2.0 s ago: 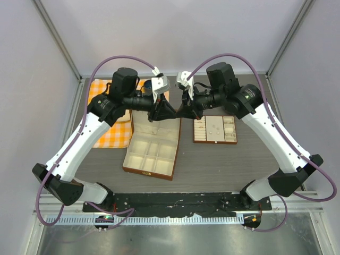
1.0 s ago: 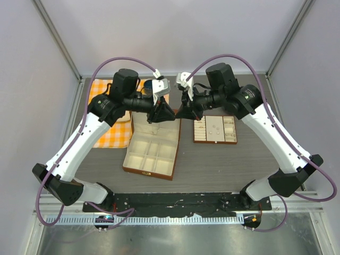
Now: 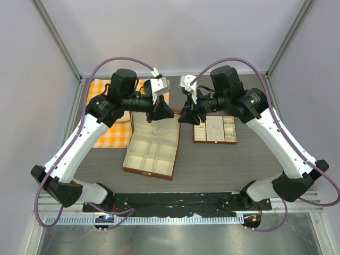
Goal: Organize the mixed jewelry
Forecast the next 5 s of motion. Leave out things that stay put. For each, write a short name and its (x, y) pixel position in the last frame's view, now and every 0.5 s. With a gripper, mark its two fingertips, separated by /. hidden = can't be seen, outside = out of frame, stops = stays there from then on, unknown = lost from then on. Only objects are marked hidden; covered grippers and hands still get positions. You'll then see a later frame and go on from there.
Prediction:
small gold ring: (175, 114) (174, 107) (175, 102) (173, 102) (172, 102) (172, 103) (173, 105) (173, 108) (173, 111) (173, 114) (173, 115)
robot's left gripper: (174, 114)/(174, 115) (172, 107)/(172, 107) (172, 101)/(172, 101) (170, 103)/(171, 103) (170, 104)/(170, 104) (170, 104)/(170, 104) (169, 101)/(170, 106) (164, 87)/(166, 96) (172, 107)/(173, 117) (172, 107)/(173, 116) (174, 110)/(174, 115)
robot's right gripper: (179, 120)/(180, 114) (180, 122)/(181, 116) (176, 116)/(177, 111) (175, 108)/(176, 103) (173, 108)/(174, 105) (172, 106)/(172, 106) (172, 106)/(172, 106) (175, 114)/(175, 113) (174, 115)/(174, 115) stops

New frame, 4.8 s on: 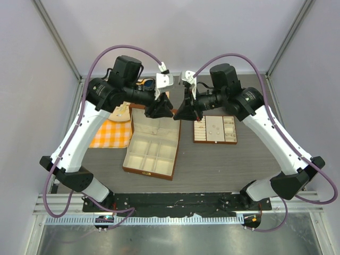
small gold ring: (173, 115) (174, 116) (175, 116) (175, 112) (174, 102) (171, 93) (164, 84) (152, 71) (139, 58) stops
robot's left gripper: (173, 109)/(174, 116) (175, 112)/(175, 115) (176, 115)/(176, 115) (176, 116)/(176, 116) (173, 98)/(173, 98) (175, 92)/(175, 92) (161, 76)/(161, 76) (129, 49)/(130, 49) (135, 52)/(135, 52) (137, 53)/(137, 53) (138, 53)/(138, 53)
robot's right gripper: (174, 118)/(174, 117) (174, 118)/(174, 118) (175, 118)/(175, 118) (177, 119)/(179, 112) (180, 111)/(182, 104) (172, 108)/(173, 101) (172, 101)/(174, 93) (167, 76)/(169, 70) (155, 58)/(155, 56) (146, 64)/(144, 61) (143, 66)/(142, 63)

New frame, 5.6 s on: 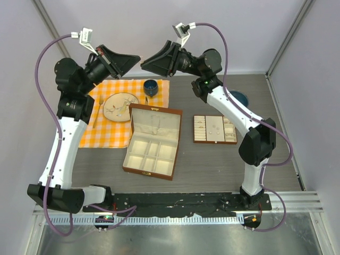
small gold ring: (142, 59) (142, 61) (142, 62) (160, 67) (176, 71) hidden hidden hidden (201, 120) stops
robot's left gripper: (139, 56)/(139, 56) (140, 58)/(140, 58) (140, 60)/(140, 60) (137, 58)/(141, 58) (126, 49)/(134, 49) (130, 71)/(139, 71) (131, 76)/(139, 77) (132, 78)/(140, 79) (133, 78)/(141, 80) (133, 81)/(141, 83) (134, 81)/(141, 83)
robot's right gripper: (142, 68)/(140, 65) (141, 67)/(141, 66) (141, 67)/(141, 66) (143, 68)/(143, 67) (185, 80)/(185, 80) (217, 120)/(218, 119) (211, 124)/(211, 123) (204, 111)/(204, 111) (201, 119)/(201, 118) stops

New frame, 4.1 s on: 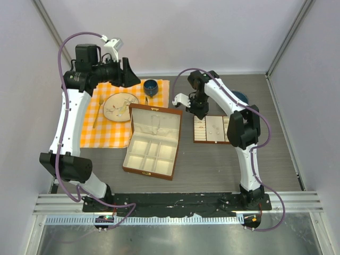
robot's left gripper: (132, 79)/(140, 81) (133, 81)/(141, 82) (134, 81)/(141, 83) (134, 82)/(142, 84) (133, 83)/(141, 84) (133, 83)/(140, 85) (133, 84)/(139, 85) (133, 85)/(139, 86) (132, 85)/(138, 85) (133, 87)/(139, 87) (134, 88)/(139, 88)

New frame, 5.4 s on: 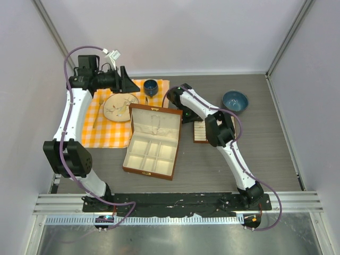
small gold ring: (202, 121) (202, 120) (201, 120) (200, 119) (200, 119) (200, 118) (199, 118) (198, 118) (198, 118) (198, 116) (197, 111)
robot's right gripper: (202, 121)/(202, 120) (201, 122)/(201, 120) (200, 122)/(200, 117) (200, 116)/(199, 112) (201, 115)/(200, 111) (201, 117)/(201, 113) (199, 118)/(200, 115) (198, 117)/(199, 114) (197, 115)/(198, 113) (197, 117)/(197, 115) (196, 116)/(197, 116)

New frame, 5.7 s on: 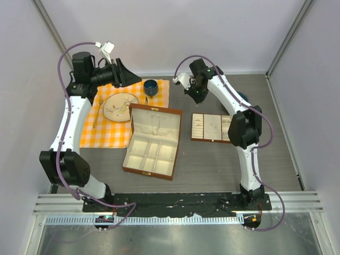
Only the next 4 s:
small gold ring: (197, 105) (177, 75) (168, 74) (170, 71) (167, 75) (167, 76) (167, 77) (169, 78) (171, 79)
robot's left gripper: (138, 79)/(142, 79) (160, 77)/(164, 77) (159, 80)/(164, 80) (160, 81)/(165, 81) (163, 78)/(167, 77) (164, 77)/(167, 76) (166, 76)/(166, 76) (167, 78)/(167, 78) (169, 78)/(169, 78)
robot's right gripper: (197, 102)/(197, 102) (180, 75)/(180, 75) (170, 73)/(170, 73) (172, 70)/(172, 70) (168, 73)/(168, 73) (168, 75)/(168, 75) (168, 75)/(168, 75) (169, 77)/(177, 72) (182, 74)/(187, 68)

